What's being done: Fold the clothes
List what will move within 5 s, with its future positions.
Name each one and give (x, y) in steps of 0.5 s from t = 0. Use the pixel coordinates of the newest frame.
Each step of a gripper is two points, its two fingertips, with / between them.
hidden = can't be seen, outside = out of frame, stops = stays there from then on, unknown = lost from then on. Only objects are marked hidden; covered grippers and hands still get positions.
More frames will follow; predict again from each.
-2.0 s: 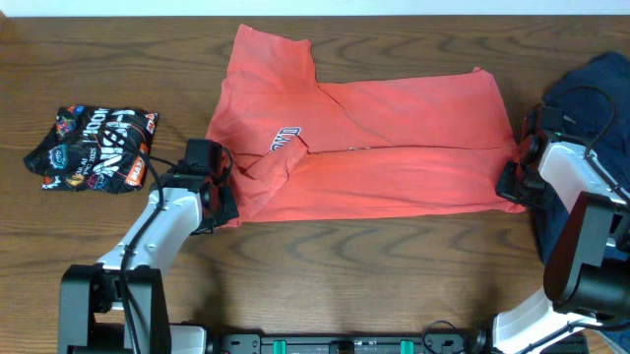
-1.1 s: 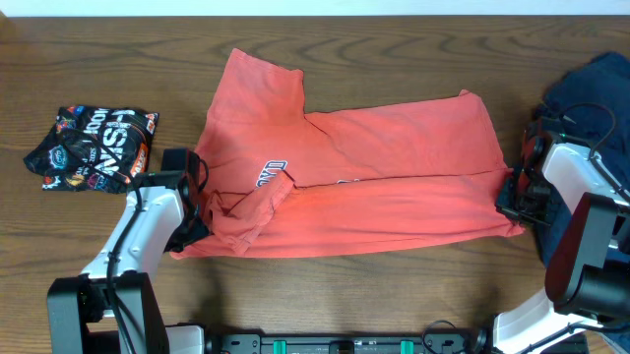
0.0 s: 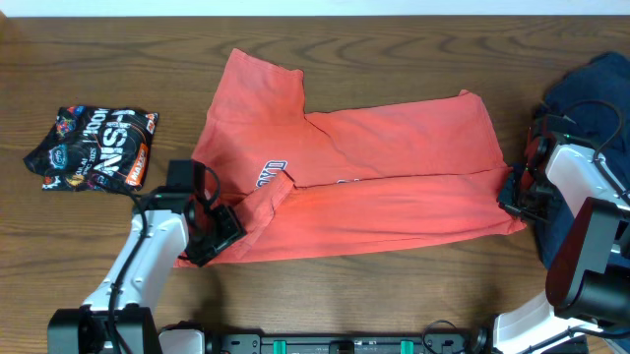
red t-shirt: (337, 175) (337, 175) (337, 175) (337, 176) (332, 186) (329, 194) (329, 194) (329, 194) (329, 195) stops
robot's left gripper: (220, 250)/(244, 234) (242, 236)/(243, 235) (197, 160)/(219, 138) (209, 212)/(228, 196) (208, 247)/(227, 230) (186, 250)/(209, 229) (175, 171)/(206, 155) (192, 98)/(228, 91) (213, 106)/(234, 103) (235, 121)/(237, 120) (234, 112)/(235, 112)
robot's right gripper: (518, 217)/(521, 219) (518, 217)/(521, 219) (517, 217)/(521, 219) (507, 217)/(508, 218) (514, 235)/(514, 235) (513, 246)/(515, 247) (495, 164)/(509, 171) (473, 168)/(488, 174) (471, 163)/(491, 170) (467, 123)/(499, 130) (455, 109)/(485, 115)

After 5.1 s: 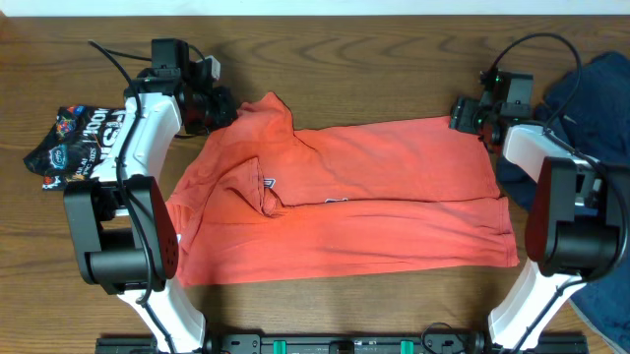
red t-shirt: (333, 199) (335, 201) (341, 206) (337, 231) (339, 237) (339, 237) (339, 237) (339, 237) (340, 236) (343, 233) (346, 227)
robot's left gripper: (234, 115)/(236, 115) (235, 123)/(236, 122) (207, 143)/(208, 143) (198, 197)/(199, 196) (209, 234)/(210, 233) (194, 257)/(221, 239) (232, 216)/(259, 206) (233, 214)/(261, 207) (228, 210)/(258, 203) (228, 210)/(258, 202) (221, 210)/(258, 201)
robot's right gripper: (454, 109)/(483, 115) (466, 114)/(466, 114) (483, 139)/(483, 139) (511, 191)/(511, 191) (519, 214)/(521, 214) (514, 220)/(529, 223) (497, 212)/(518, 218) (485, 222)/(519, 233) (490, 227)/(506, 234) (513, 199)/(514, 199) (479, 187)/(479, 187)

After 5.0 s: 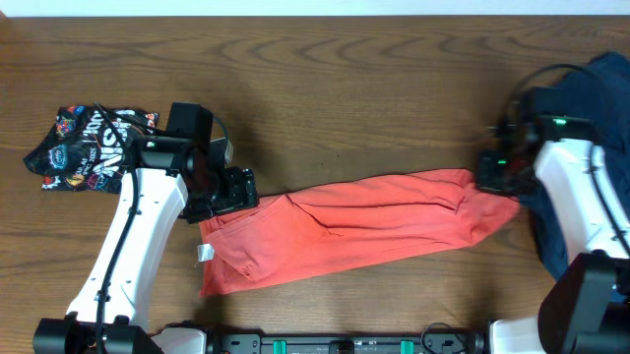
red t-shirt: (346, 227) (321, 234) (317, 236) (317, 236) (317, 236) (316, 232) (312, 221) (309, 210) (308, 207) (298, 205) (266, 196)
robot's left gripper: (221, 210)/(258, 201) (220, 210)/(258, 201) (220, 210)/(258, 201) (216, 213)/(258, 203) (208, 231)/(254, 219) (231, 219)/(253, 213) (205, 186)/(246, 174) (183, 194)/(226, 185) (205, 197)/(226, 194) (211, 196)/(212, 196) (177, 170)/(178, 170)
robot's right gripper: (479, 187)/(479, 187) (397, 200)/(397, 200) (349, 210)/(361, 208) (363, 207)/(374, 204) (400, 200)/(417, 199) (399, 198)/(415, 197) (394, 188)/(412, 187) (394, 189)/(412, 188) (396, 188)/(414, 188) (413, 184)/(430, 185) (445, 180)/(462, 183)

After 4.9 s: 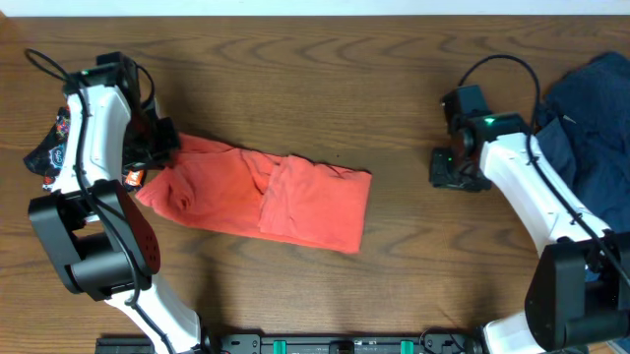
red t-shirt: (259, 195) (294, 203) (305, 205) (304, 201) (304, 201) (304, 201) (305, 201) (316, 201) (327, 201) (337, 205) (343, 214)
robot's left gripper: (170, 167)/(172, 167) (259, 174)/(260, 174) (323, 186)/(324, 186) (312, 182)/(344, 185) (238, 130)/(269, 122) (238, 142)/(268, 135) (238, 142)/(269, 135) (239, 142)/(270, 135) (271, 126)/(306, 127) (272, 172)/(305, 174) (256, 203)/(293, 201)
robot's right gripper: (441, 180)/(458, 183) (446, 183)/(463, 185) (446, 184)/(463, 187) (429, 179)/(447, 180) (343, 197)/(358, 190) (330, 198)/(346, 193) (356, 192)/(356, 192) (388, 206)/(395, 205) (394, 218)/(399, 218) (391, 193)/(396, 193) (419, 181)/(427, 181)

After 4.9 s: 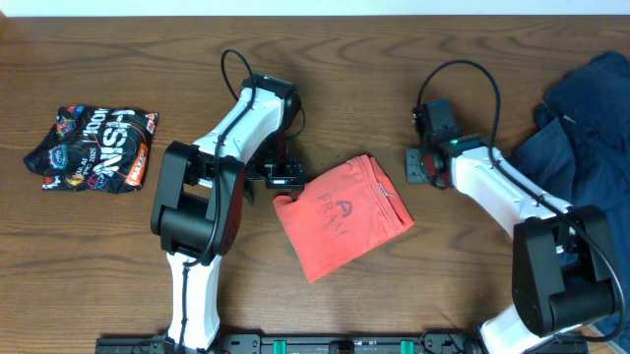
red t-shirt: (343, 214) (343, 214) (343, 214) (344, 211) (345, 209) (345, 209) (342, 205) (205, 121) (117, 127) (96, 149) (96, 149)
robot's left gripper: (255, 204)/(293, 203) (262, 153)/(302, 149) (262, 194)/(303, 192) (258, 187)/(301, 182) (289, 150)/(322, 152) (327, 181)/(351, 180) (336, 181)/(338, 181) (196, 98)/(198, 97) (75, 108)/(79, 105) (41, 142)/(68, 106) (106, 116)/(134, 86)
robot's right gripper: (420, 170)/(428, 170) (379, 209)/(388, 208) (382, 220)/(391, 219) (388, 175)/(404, 172) (389, 184)/(411, 179) (389, 185)/(412, 180) (397, 191)/(420, 186) (437, 175)/(465, 173) (440, 178)/(467, 177) (438, 180)/(466, 179) (419, 168)/(451, 166)

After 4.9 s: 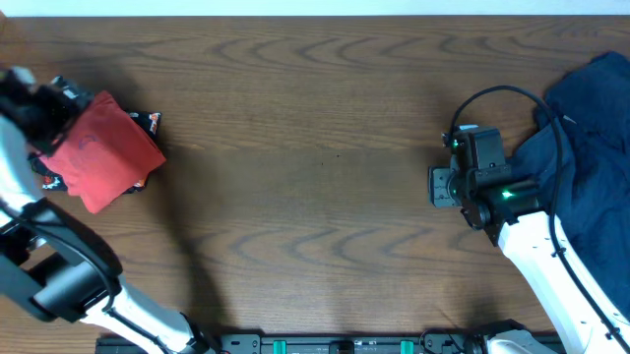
robot's left gripper: (74, 126)/(101, 93) (220, 176)/(263, 163) (233, 193)/(281, 193) (194, 219)/(247, 223) (185, 230)/(240, 235) (185, 230)/(240, 235) (185, 230)/(240, 235) (186, 230)/(240, 235) (186, 230)/(240, 235) (168, 239)/(222, 235) (167, 211)/(216, 204)
robot's right gripper: (430, 176)/(460, 174) (396, 206)/(439, 209) (417, 208)/(465, 211) (469, 206)/(526, 215) (470, 215)/(527, 224) (482, 214)/(540, 224) (470, 193)/(525, 195) (461, 196)/(514, 197) stops

